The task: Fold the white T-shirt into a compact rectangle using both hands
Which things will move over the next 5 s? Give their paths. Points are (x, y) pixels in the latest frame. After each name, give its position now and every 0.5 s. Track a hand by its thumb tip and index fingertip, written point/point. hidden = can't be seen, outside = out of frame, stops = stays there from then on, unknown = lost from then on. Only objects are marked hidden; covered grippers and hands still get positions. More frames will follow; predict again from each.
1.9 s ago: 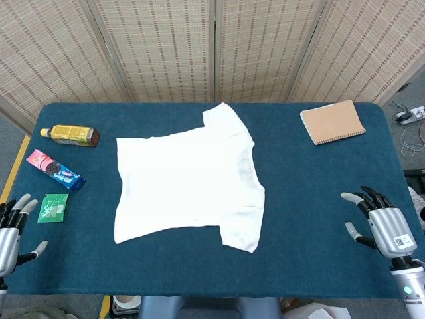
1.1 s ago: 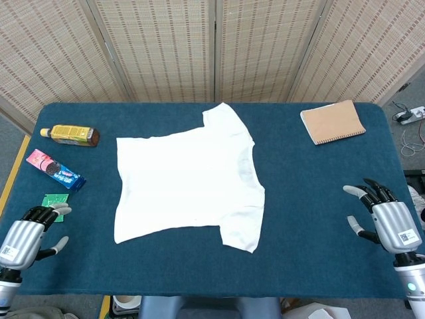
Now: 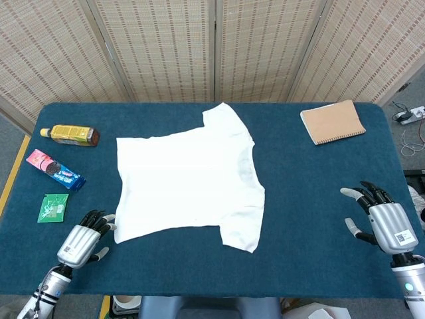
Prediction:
left robot hand: (108, 248)/(116, 227) (115, 245)/(122, 228) (120, 245)/(125, 228) (120, 241)/(124, 225) (121, 235)/(124, 224) (122, 232)/(124, 224) (121, 233)/(124, 226) stops
right robot hand: (346, 219)/(341, 190) (347, 219)/(341, 190) (350, 219)/(345, 190) (352, 220)/(348, 191) (347, 222)/(340, 194) (310, 233)/(299, 210) (279, 239)/(266, 222) (267, 237)/(254, 222) (261, 234)/(249, 219) (258, 231)/(246, 218) (255, 229)/(244, 218)

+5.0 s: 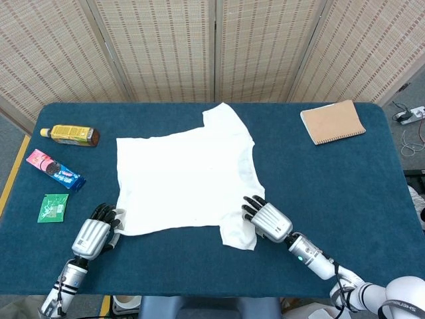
white T-shirt: (193, 180) (193, 180) (192, 180) (192, 186) (194, 203) (196, 223) (197, 237) (197, 233) (197, 224) (198, 218) (198, 215)
left robot hand: (120, 233)/(122, 227) (119, 231)/(121, 227) (116, 230)/(118, 224) (107, 235)/(109, 229) (99, 250)/(101, 244) (88, 267)/(90, 261) (82, 281)/(84, 273) (92, 271)/(94, 264) (102, 241)/(104, 235) (109, 222)/(110, 216) (113, 211)/(115, 205)
right robot hand: (255, 229)/(244, 218) (253, 227)/(245, 221) (254, 228)/(247, 223) (263, 234)/(257, 229) (276, 252)/(270, 246) (285, 274)/(279, 268) (288, 294)/(281, 287) (288, 281)/(282, 275) (282, 257)/(277, 251) (274, 240)/(269, 234) (267, 230)/(263, 223)

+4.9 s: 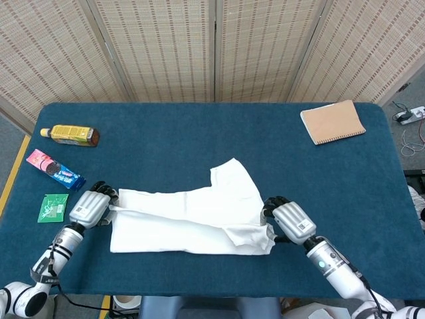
left robot hand: (113, 213)/(114, 206) (116, 207)/(118, 199) (117, 202)/(120, 195) (120, 197)/(125, 184) (105, 193)/(111, 170) (90, 196)/(95, 169) (89, 198)/(94, 171) (88, 198)/(93, 171) (85, 198)/(90, 171) (82, 198)/(86, 170) (80, 196)/(83, 168)
right robot hand: (268, 232)/(264, 224) (263, 224)/(258, 217) (262, 216)/(257, 209) (261, 209)/(257, 202) (260, 200)/(256, 194) (262, 192)/(258, 186) (266, 187)/(262, 181) (263, 183)/(259, 177) (259, 180)/(255, 174) (257, 183)/(252, 156) (253, 185)/(246, 149)

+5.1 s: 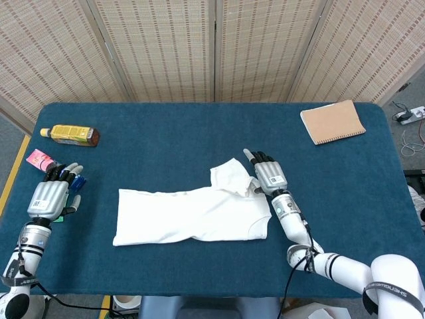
left robot hand: (79, 196)/(82, 167) (79, 197)/(83, 169) (78, 199)/(82, 171) (77, 201)/(81, 172) (77, 201)/(81, 172) (75, 200)/(79, 171) (73, 199)/(76, 171) (70, 199)/(72, 170) (67, 199)/(69, 170) (66, 198)/(69, 169) (73, 200)/(81, 172)
right robot hand: (252, 185)/(244, 150) (245, 191)/(236, 161) (249, 193)/(239, 170) (250, 196)/(241, 179) (248, 196)/(243, 184) (246, 188)/(241, 175) (240, 175)/(236, 162) (233, 166)/(229, 153) (231, 164)/(225, 147) (231, 161)/(223, 132) (256, 165)/(247, 135)

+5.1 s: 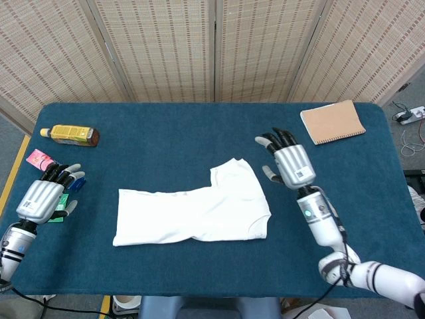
white T-shirt: (197, 209) (197, 209) (197, 209) (197, 209) (197, 209) (197, 209) (197, 209) (198, 209) (197, 209) (190, 208) (181, 207)
left robot hand: (76, 201)/(84, 173) (92, 206)/(106, 179) (108, 214)/(127, 191) (112, 218)/(132, 198) (113, 219)/(131, 200) (120, 220)/(136, 202) (123, 219)/(138, 205) (127, 217)/(136, 207) (122, 213)/(130, 205) (107, 208)/(114, 200) (102, 204)/(110, 196)
right robot hand: (264, 167)/(256, 139) (310, 181)/(305, 152) (321, 190)/(317, 161) (328, 196)/(325, 167) (330, 195)/(328, 167) (335, 194)/(333, 166) (337, 193)/(337, 165) (337, 194)/(337, 166) (335, 195)/(333, 167) (330, 195)/(328, 168) (329, 195)/(327, 168)

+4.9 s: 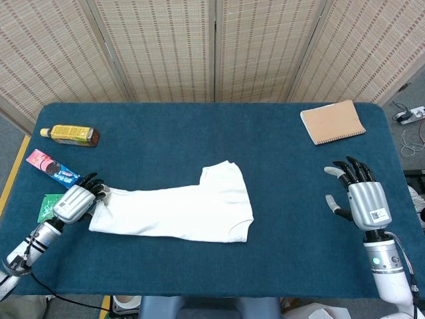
white T-shirt: (180, 207) (187, 207) (200, 206) (209, 205) (212, 205) (213, 205) stops
left robot hand: (97, 205)/(105, 196) (124, 201)/(132, 193) (161, 193)/(168, 183) (193, 200)/(201, 189) (216, 210)/(223, 202) (230, 209)/(237, 200) (240, 210)/(247, 199) (241, 216)/(254, 196) (230, 215)/(250, 181) (189, 194)/(201, 160) (134, 195)/(139, 157)
right robot hand: (327, 195)/(325, 169) (337, 193)/(336, 166) (346, 192)/(346, 164) (359, 192)/(361, 163) (366, 192)/(368, 164) (370, 193)/(373, 164) (374, 193)/(377, 164) (374, 194)/(378, 165) (372, 193)/(374, 165) (354, 196)/(350, 171) (306, 204)/(292, 188)

